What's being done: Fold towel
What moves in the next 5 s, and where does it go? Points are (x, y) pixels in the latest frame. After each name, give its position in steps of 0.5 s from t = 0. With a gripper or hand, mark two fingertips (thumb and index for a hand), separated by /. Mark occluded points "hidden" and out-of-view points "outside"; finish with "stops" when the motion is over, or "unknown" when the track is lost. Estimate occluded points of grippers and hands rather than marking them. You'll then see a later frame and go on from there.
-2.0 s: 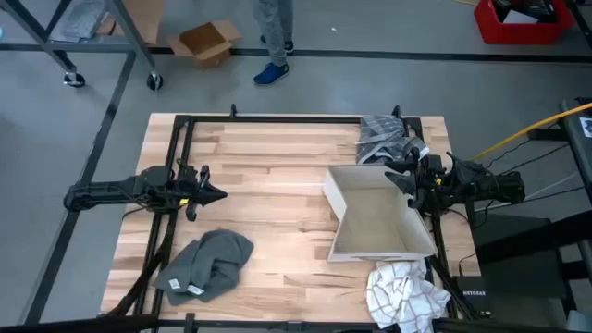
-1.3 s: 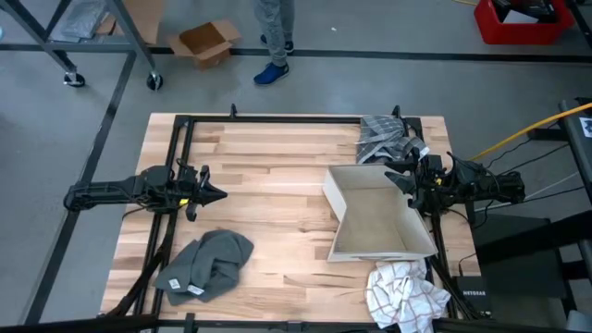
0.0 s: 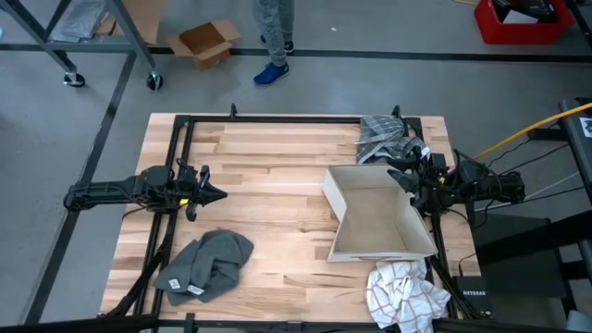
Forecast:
robot's left gripper: (227, 196)/(227, 197) (228, 187)/(228, 187) (218, 175)/(218, 175) (208, 168)/(208, 168) (235, 176)/(235, 176) (245, 174)/(245, 174) (249, 166)/(250, 172) (234, 189)/(234, 199) (207, 227)/(209, 233) (199, 243)/(207, 248) (195, 251)/(207, 253)

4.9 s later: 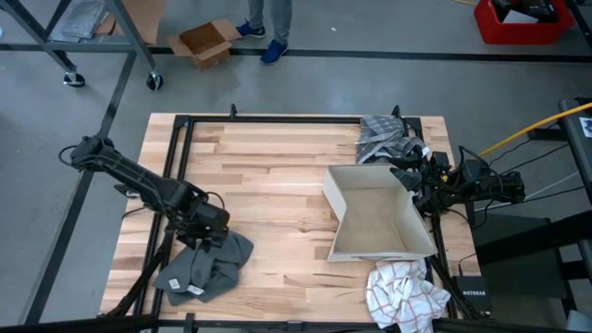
dark gray towel: (206, 266) (206, 266) (206, 266) (207, 266) (226, 256) (244, 245) (256, 230) (268, 210) (269, 206) (268, 197) (257, 188)
robot's left gripper: (196, 249)/(207, 252) (188, 256)/(201, 257) (185, 262)/(199, 262) (198, 267)/(203, 268) (221, 252)/(222, 252) (253, 214)/(253, 214) (275, 183)/(275, 183) (282, 167)/(282, 167) (283, 162)/(283, 162) (274, 153)/(274, 153) (249, 131)/(249, 131)
robot's right gripper: (389, 169)/(388, 161) (389, 170)/(388, 161) (390, 173)/(388, 164) (390, 173)/(388, 164) (390, 173)/(388, 163) (389, 173)/(388, 163) (383, 172)/(384, 161) (366, 171)/(368, 159) (333, 174)/(335, 161) (314, 163)/(317, 151) (312, 160)/(316, 148)

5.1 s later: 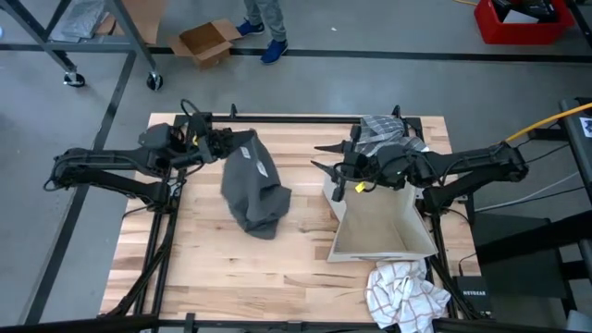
dark gray towel: (254, 186) (259, 187) (261, 189) (261, 189) (261, 189) (262, 190) (262, 190) (262, 191) (263, 189) (269, 186) (275, 182)
robot's left gripper: (252, 133)/(252, 133) (262, 137)/(262, 137) (270, 142)/(270, 142) (278, 144)/(278, 144) (282, 145)/(282, 145) (282, 147)/(282, 147) (282, 147)/(282, 147) (283, 150)/(283, 150) (283, 151)/(283, 151) (274, 129)/(275, 135) (277, 141)/(280, 153)
robot's right gripper: (309, 162)/(312, 149) (293, 172)/(293, 161) (286, 173)/(285, 163) (282, 179)/(279, 173) (281, 167)/(277, 164) (289, 155)/(284, 152) (291, 163)/(285, 161) (288, 164)/(283, 162) (285, 160)/(284, 160) (298, 136)/(298, 135) (303, 125)/(303, 125)

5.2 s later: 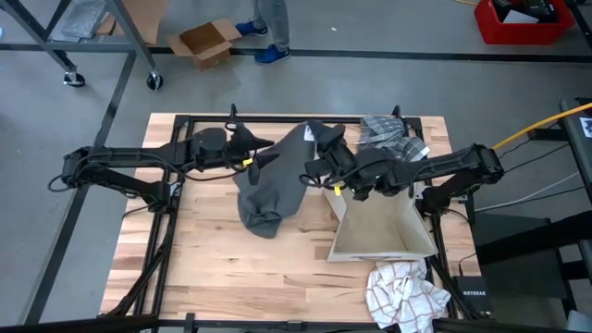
dark gray towel: (277, 179) (294, 172) (294, 172) (294, 172) (294, 172) (294, 172) (293, 172) (293, 172) (293, 168) (287, 145) (274, 101)
robot's left gripper: (273, 144)/(277, 155) (262, 142)/(267, 152) (257, 143)/(263, 152) (275, 137)/(279, 146) (279, 138)/(280, 149) (280, 144)/(279, 155) (268, 161)/(268, 166) (255, 172)/(255, 176) (252, 172)/(252, 172) (235, 131)/(235, 131) (195, 66)/(195, 66)
robot's right gripper: (310, 119)/(310, 119) (317, 114)/(317, 113) (317, 114)/(317, 114) (317, 114)/(317, 113) (316, 115)/(316, 114) (314, 115)/(314, 115) (315, 113)/(315, 113) (315, 113)/(315, 113) (318, 106)/(318, 106) (328, 68)/(328, 68) (347, 10)/(347, 10)

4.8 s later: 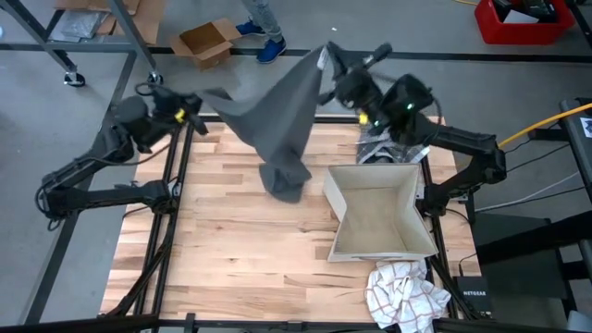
dark gray towel: (276, 121) (271, 71) (253, 72) (246, 61) (248, 66) (239, 84) (248, 114) (252, 140) (253, 158) (255, 172) (257, 168)
brown cardboard box: (205, 43) (205, 43) (205, 43) hidden hidden (205, 43) (205, 43) (205, 43) (205, 43) (205, 43) (209, 25)
hand on the left: outside outside outside outside outside outside outside outside outside (220, 43)/(226, 40) (227, 31)/(232, 30)
hand on the right: outside outside (351, 315)/(362, 313) (372, 298)/(386, 294) (367, 312)/(370, 302) outside outside outside outside outside outside
robot's left gripper: (209, 89)/(209, 89) (168, 30)/(168, 30) outside outside (138, 9)/(138, 9) (132, 40)/(132, 40) (165, 75)/(165, 75) (178, 114)/(178, 114) (176, 129)/(176, 129) (184, 141)/(184, 141) (178, 128)/(178, 128)
robot's right gripper: (330, 37)/(330, 37) outside outside outside outside (326, 10)/(326, 9) (324, 49)/(324, 48) (316, 85)/(317, 84) (327, 107)/(328, 107) (322, 117)/(322, 116) (314, 100)/(314, 100)

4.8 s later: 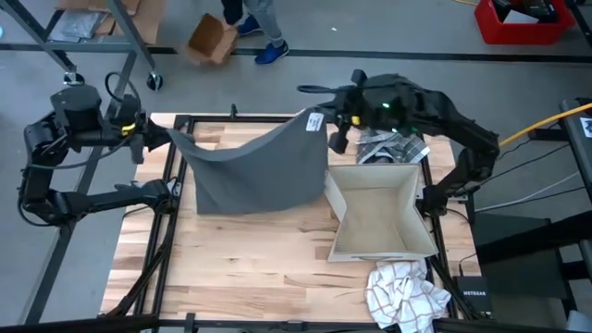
dark gray towel: (257, 170) (256, 164) (255, 160) (255, 156) (257, 164) (259, 173) (260, 180) (260, 182) (260, 178) stops
brown cardboard box: (209, 41) (209, 2) hidden hidden hidden hidden hidden hidden hidden hidden hidden
hand on the right: outside outside outside (352, 324)/(347, 310) outside outside outside outside outside (346, 330)/(343, 322) outside
robot's left gripper: (184, 135)/(184, 135) (180, 122)/(180, 122) (178, 112)/(178, 112) (171, 121)/(171, 121) (181, 141)/(181, 141) (191, 167)/(191, 167) (193, 192)/(193, 192) (197, 196)/(197, 196) (194, 170)/(194, 170) (186, 149)/(186, 149) (192, 162)/(192, 162)
robot's right gripper: (316, 106)/(316, 106) (309, 93)/(310, 93) (310, 87)/(310, 87) (311, 87)/(311, 86) (317, 106)/(317, 106) (320, 135)/(320, 134) (321, 155)/(321, 155) (322, 158)/(322, 158) (321, 137)/(321, 137) (314, 116)/(314, 116) (324, 139)/(324, 139)

